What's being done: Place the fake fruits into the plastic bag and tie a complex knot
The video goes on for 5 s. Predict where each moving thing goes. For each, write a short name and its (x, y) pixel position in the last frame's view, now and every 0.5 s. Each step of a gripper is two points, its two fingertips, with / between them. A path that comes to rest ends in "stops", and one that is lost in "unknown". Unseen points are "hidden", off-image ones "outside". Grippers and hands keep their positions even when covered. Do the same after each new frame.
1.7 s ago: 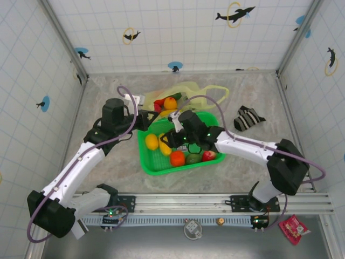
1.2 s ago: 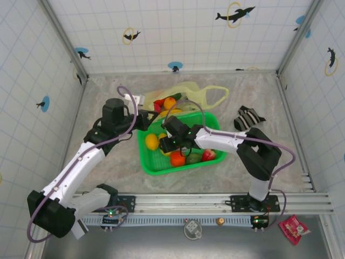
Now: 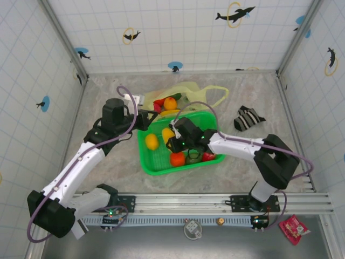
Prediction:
green plastic basket: (182, 143) (182, 143) (182, 143) (182, 143) (182, 143) (182, 143) (182, 143) (181, 140) (174, 136) (161, 136) (149, 136)
long yellow mango: (169, 139) (173, 123) (177, 107) (179, 101) (186, 101) stops
yellow lemon: (152, 141) (152, 141) (152, 141) (152, 141) (152, 141) (152, 141) (152, 141) (153, 137) (151, 129) (142, 124) (130, 123)
deep orange tangerine: (177, 159) (177, 159) (177, 159) (177, 159) (177, 159) (177, 159) (177, 159) (175, 156) (167, 146) (151, 138) (136, 141)
green avocado: (194, 159) (194, 159) (194, 159) (194, 159) (194, 159) (194, 159) (194, 159) (192, 156) (183, 153) (169, 154) (154, 153)
red pomegranate: (209, 155) (209, 155) (209, 155) (209, 155) (209, 155) (209, 155) (209, 155) (207, 155) (199, 155) (184, 156) (169, 156)
dark purple mangosteen: hidden hidden (175, 134) (175, 134) (175, 134) (175, 134) (175, 134) (175, 132) (171, 127) (160, 125) (148, 124)
robot's left gripper: (157, 114)/(157, 114) (157, 114)/(157, 114) (157, 114)/(157, 114) (157, 113)/(157, 113) (157, 111)/(157, 111) (157, 109)/(157, 109) (160, 104)/(160, 104) stops
robot's right gripper: (167, 145)/(173, 142) (180, 128)/(186, 127) (173, 108)/(179, 108) (176, 95)/(188, 99) (176, 97)/(184, 99) (187, 116)/(192, 115) (215, 131)/(227, 131) (217, 138)/(222, 138) (211, 141)/(214, 142) (188, 144)/(194, 146) (179, 144)/(188, 145)

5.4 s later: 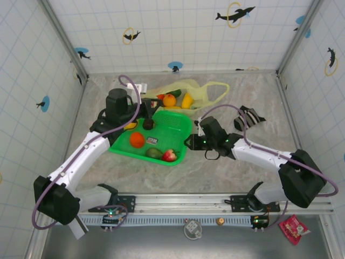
green plastic basket: (150, 136) (129, 135) (108, 134) (95, 133) stops
yellow plastic bag: (184, 98) (184, 98) (185, 98) (185, 100) (184, 102) (184, 103) (184, 103) (184, 103) (187, 110) (189, 117) (191, 119)
long yellow mango: (187, 101) (187, 101) (187, 101) (187, 103) (187, 104) (187, 105) (187, 105) (187, 105) (197, 117) (207, 130) (213, 134)
yellow lemon: (130, 123) (110, 127) (89, 131) (77, 133) stops
green avocado: (154, 154) (136, 151) (118, 148) (105, 148) stops
red pomegranate: (170, 156) (151, 153) (133, 150) (122, 148) stops
dark purple mangosteen: (148, 124) (126, 125) (103, 125) (89, 126) stops
light orange round fruit: (169, 100) (169, 101) (169, 101) (169, 103) (169, 105) (169, 105) (169, 105) (169, 105) (178, 117) (188, 129) (193, 133)
robot's left gripper: (162, 101)/(162, 101) (162, 100)/(162, 100) (162, 99)/(162, 99) (162, 97)/(162, 97) (161, 95)/(161, 95) (162, 96)/(162, 96) (162, 96)/(162, 96) (162, 96)/(162, 96) (153, 70)/(153, 70) (160, 75)/(160, 75) (164, 80)/(167, 78)
robot's right gripper: (184, 142)/(189, 143) (162, 142)/(164, 142) (142, 136)/(143, 137) (131, 135)/(137, 138) (166, 133)/(174, 134) (221, 107)/(232, 109) (215, 100)/(224, 102) (221, 91)/(222, 91) (235, 61)/(235, 61) (239, 71)/(239, 71) (230, 81)/(230, 81)

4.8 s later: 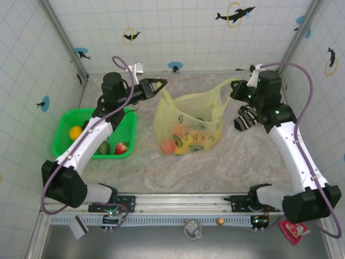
yellow plastic bag: (190, 121) (192, 115) (193, 108) (194, 107) (194, 112) stops
long yellow mango: (213, 137) (212, 129) (210, 121) (210, 119) (211, 125) stops
light orange round fruit: (193, 136) (192, 129) (192, 121) (191, 120) (191, 124) stops
robot's left gripper: (166, 82)/(166, 82) (164, 81)/(167, 80) (167, 64)/(169, 65) (167, 74)/(169, 74) (165, 89)/(171, 92) (157, 102)/(164, 107) (156, 100)/(169, 113) (165, 96)/(175, 108) (171, 98)/(172, 99) (173, 99)/(173, 99) (173, 99)/(173, 99)
robot's right gripper: (232, 83)/(232, 83) (229, 79)/(229, 79) (233, 69)/(233, 69) (234, 70)/(234, 70) (236, 74)/(236, 74) (235, 74)/(235, 74) (234, 74)/(234, 74) (233, 74)/(233, 74) (232, 75)/(240, 77) (225, 71)/(237, 71) (187, 81)/(195, 80)

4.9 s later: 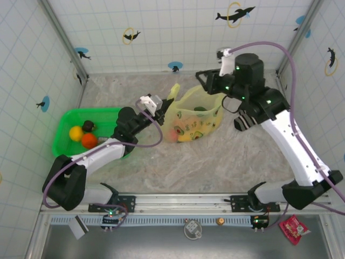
robot's left gripper: (173, 99)/(173, 99) (174, 100)/(174, 100) (173, 99)/(173, 99) (171, 97)/(171, 97) (171, 98)/(171, 98) (163, 97)/(174, 108) (169, 90)/(181, 104) (179, 93)/(185, 101) (183, 101)/(183, 101) (182, 103)/(183, 104) (183, 104)/(183, 104)
robot's right gripper: (197, 75)/(205, 74) (171, 93)/(180, 91) (172, 83)/(178, 82) (173, 86)/(183, 85) (179, 85)/(179, 85) (176, 77)/(176, 77) (175, 80)/(175, 80) (177, 87)/(177, 87) (188, 88)/(188, 88) (184, 93)/(184, 93) (184, 93)/(184, 93)

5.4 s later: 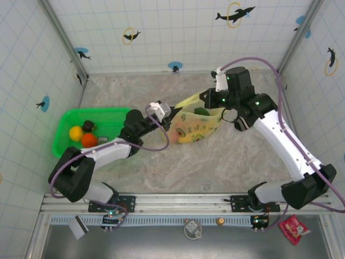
yellow plastic bag: (195, 115) (195, 115) (194, 115) (194, 116) (192, 117) (189, 119) (188, 120) stops
long yellow mango: (211, 125) (211, 125) (211, 126) (211, 127) (210, 131) (208, 135) (208, 138) stops
light orange round fruit: (191, 124) (191, 124) (191, 125) (191, 126) (190, 129) (190, 131) stops
robot's left gripper: (181, 107)/(181, 107) (177, 107)/(177, 107) (169, 106)/(169, 106) (169, 107)/(169, 107) (163, 89)/(163, 89) (165, 100)/(165, 100) (165, 101)/(165, 101) (164, 101)/(164, 101) (165, 102)/(165, 102) (169, 105)/(169, 105) (169, 105)/(169, 105)
robot's right gripper: (201, 96)/(201, 96) (193, 89)/(201, 88) (230, 71)/(243, 71) (225, 76)/(227, 76) (224, 66)/(224, 66) (210, 85)/(220, 84) (220, 104)/(239, 94) (220, 112)/(231, 102) (211, 106)/(221, 94) (202, 91)/(209, 79) (198, 85)/(198, 85)

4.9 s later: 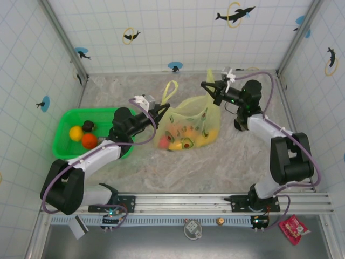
yellow plastic bag: (189, 121) (185, 127) stops
robot's left gripper: (169, 105)/(169, 105) (171, 105)/(172, 105) (178, 113)/(178, 113) (178, 112)/(181, 118) (180, 115)/(180, 115) (178, 110)/(182, 118) (181, 114)/(182, 117) (182, 116)/(182, 116) (182, 109)/(185, 116) (185, 106)/(188, 115) (183, 112)/(184, 114)
robot's right gripper: (201, 83)/(201, 83) (185, 108)/(185, 108) (182, 112)/(182, 112) (179, 115)/(179, 115) (178, 116)/(178, 116) (179, 116)/(179, 116) (179, 120)/(179, 120) (185, 117)/(186, 114) (186, 115)/(186, 115) (188, 114)/(188, 114) (183, 117)/(183, 117)

